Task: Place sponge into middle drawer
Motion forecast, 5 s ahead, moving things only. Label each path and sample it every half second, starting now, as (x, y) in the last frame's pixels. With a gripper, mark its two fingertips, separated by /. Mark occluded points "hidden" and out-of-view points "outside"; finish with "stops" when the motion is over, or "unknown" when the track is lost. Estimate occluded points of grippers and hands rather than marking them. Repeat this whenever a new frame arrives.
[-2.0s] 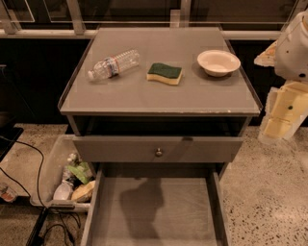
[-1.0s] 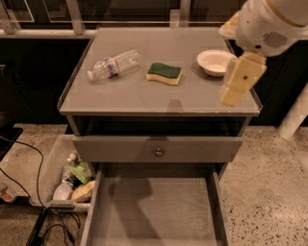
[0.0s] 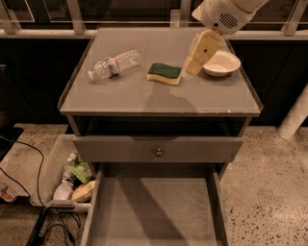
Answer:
green and yellow sponge: (165, 74) (165, 74) (165, 74) (165, 74) (165, 74) (165, 74) (165, 74) (162, 76) (162, 76) (164, 76) (170, 76)
robot gripper: (188, 76)/(193, 14) (184, 79)/(191, 20) (179, 82)/(186, 30) (175, 85)/(181, 39) (171, 88)/(177, 48) (168, 90)/(173, 56) (166, 90)/(171, 61) (165, 87)/(169, 66) (166, 85)/(169, 66) (168, 85)/(171, 67) (176, 86)/(179, 66)

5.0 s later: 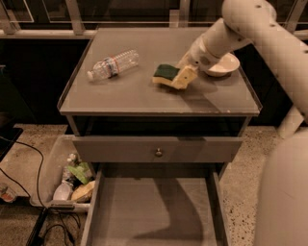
green and yellow sponge: (170, 76) (180, 81) (189, 99) (187, 105) (186, 122) (185, 149) (184, 178) (182, 181) (173, 190) (167, 193) (166, 198)
robot gripper: (176, 86)/(179, 66) (185, 93)/(188, 71) (194, 113)/(198, 88) (193, 118)/(197, 94) (191, 136)/(194, 111) (190, 164)/(192, 137) (188, 193)/(190, 166) (185, 195)/(187, 169) (176, 203)/(179, 179) (170, 206)/(174, 184) (167, 211)/(173, 190)

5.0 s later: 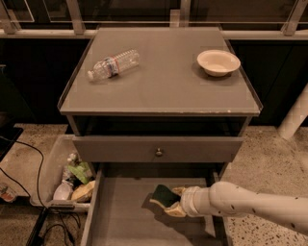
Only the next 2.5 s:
green and yellow sponge: (166, 198) (166, 203) (166, 205) (166, 206) (165, 208) (165, 209)
robot gripper: (167, 211)/(173, 190) (167, 215)/(173, 196) (167, 218)/(174, 198) (167, 218)/(174, 199) (166, 221)/(173, 200) (165, 230)/(180, 193)

